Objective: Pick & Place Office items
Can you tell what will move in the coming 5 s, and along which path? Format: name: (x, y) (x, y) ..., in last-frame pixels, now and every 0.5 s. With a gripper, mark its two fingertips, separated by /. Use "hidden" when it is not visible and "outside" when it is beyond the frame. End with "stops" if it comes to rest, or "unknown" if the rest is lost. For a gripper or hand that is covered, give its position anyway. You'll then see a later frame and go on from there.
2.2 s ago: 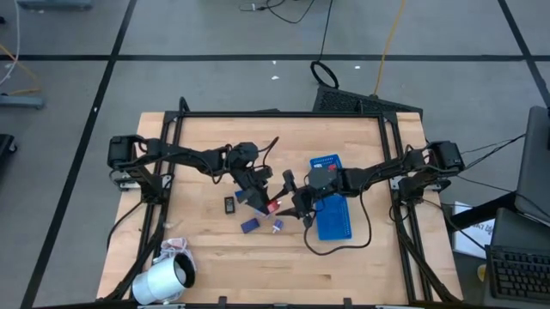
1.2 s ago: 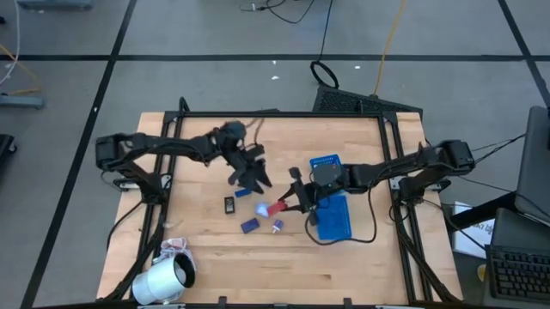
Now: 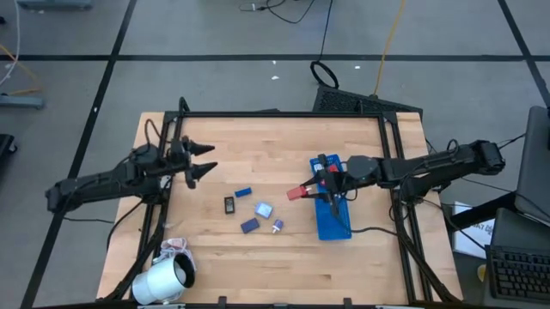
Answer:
red charger block: (297, 192) (299, 185) (299, 182) (299, 179) (315, 166) (323, 160) hidden hidden hidden hidden hidden
robot's left gripper: (216, 148)/(218, 163) (218, 158)/(220, 173) (216, 157)/(221, 173) (217, 161)/(222, 177) stops
robot's right gripper: (302, 195)/(300, 187) (304, 186)/(303, 178) (304, 184)/(303, 177) (304, 181)/(303, 173) (319, 167)/(319, 160) (326, 158)/(326, 152) (328, 164)/(326, 158) (328, 160)/(327, 154) (332, 164)/(330, 158) (332, 167)/(331, 161) (330, 169)/(328, 161)

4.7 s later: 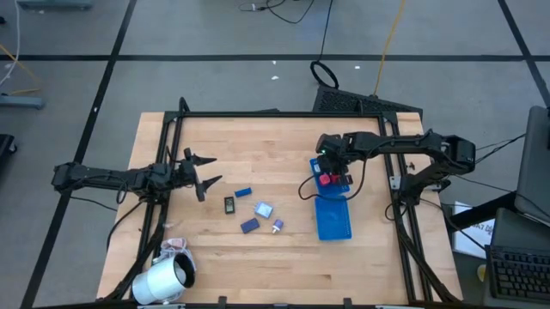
robot's right gripper: (331, 168)/(330, 162) (329, 169)/(327, 159) (330, 160)/(329, 150) (326, 173)/(325, 164) (328, 183)/(328, 175) (327, 181)/(327, 178) (326, 178)/(326, 178) (322, 178)/(322, 178) (325, 175)/(325, 175) (327, 178)/(327, 178) (328, 179)/(328, 179)

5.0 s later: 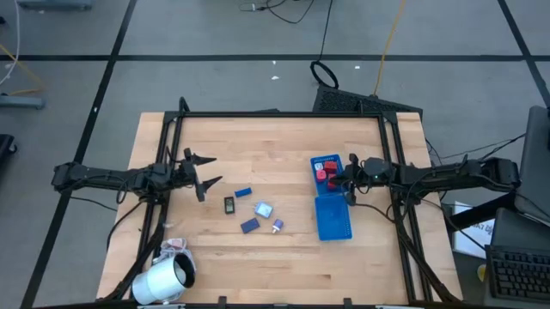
robot's left gripper: (217, 160)/(223, 178) (217, 161)/(222, 177) (217, 160)/(223, 176) (217, 159)/(222, 173) (217, 159)/(221, 169) (233, 177)/(234, 189) (257, 207)/(259, 220) (265, 197)/(268, 210) (257, 181)/(261, 192) (263, 195)/(265, 204) (261, 209)/(262, 215)
robot's right gripper: (328, 179)/(328, 179) (328, 180)/(328, 176) (329, 167)/(329, 161) (333, 174)/(331, 162) (335, 181)/(332, 166) stops

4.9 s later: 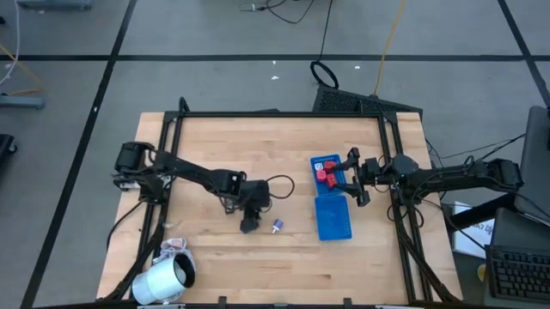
light blue charger: hidden hidden (243, 198) (244, 199) (244, 199) hidden hidden (278, 176) (277, 174) (276, 171) (276, 169)
robot's left gripper: (260, 211)/(260, 219) (254, 204)/(258, 209) (241, 192)/(253, 200) (237, 197)/(250, 203) (237, 196)/(249, 200) (238, 195)/(249, 200) (246, 187)/(254, 195) (271, 171)/(275, 183) (272, 165)/(274, 177) stops
robot's right gripper: (333, 183)/(330, 168) (332, 183)/(330, 168) (332, 183)/(330, 168) (332, 183)/(330, 168) (332, 183)/(330, 168) (332, 183)/(330, 168) (332, 183)/(329, 169) (318, 175)/(319, 163) (282, 180)/(284, 170) (277, 173)/(280, 165) (277, 173)/(279, 169)

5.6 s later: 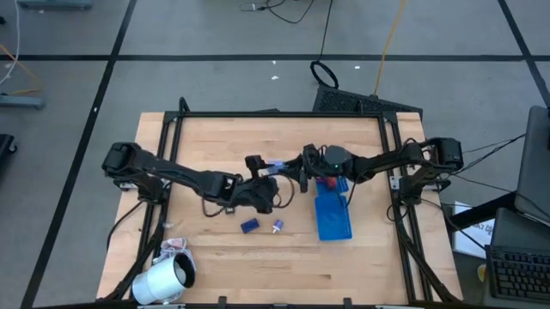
light blue charger: (275, 167) (289, 171) (332, 166) (342, 173) hidden hidden hidden hidden hidden hidden hidden
robot's left gripper: (274, 165)/(279, 187) (258, 166)/(259, 189) (239, 158)/(242, 180) stops
robot's right gripper: (278, 170)/(280, 165) (291, 173)/(291, 168) (338, 166)/(342, 161) (344, 175)/(349, 171) (341, 179)/(346, 176) (339, 178)/(344, 175) (340, 176)/(346, 173) (342, 177)/(347, 174) (339, 178)/(345, 175) (336, 179)/(341, 176) (335, 183)/(340, 181)

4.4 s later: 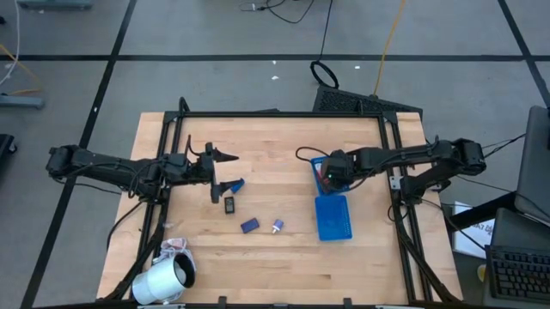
robot's left gripper: (239, 159)/(243, 180) (239, 158)/(243, 181) (239, 159)/(243, 180) (239, 158)/(243, 180) (239, 158)/(243, 180) (239, 159)/(243, 180) (239, 158)/(243, 180) (239, 158)/(243, 181) (240, 155)/(243, 178) (238, 149)/(241, 171) (261, 195)/(262, 216)
robot's right gripper: (336, 179)/(341, 176) (335, 183)/(340, 180) (334, 183)/(339, 181) (334, 183)/(339, 181) (332, 185)/(337, 182) (328, 187)/(337, 181) (328, 182)/(336, 177) (326, 169)/(331, 161) (333, 185)/(330, 173) (337, 191)/(333, 179) (337, 191)/(333, 179)

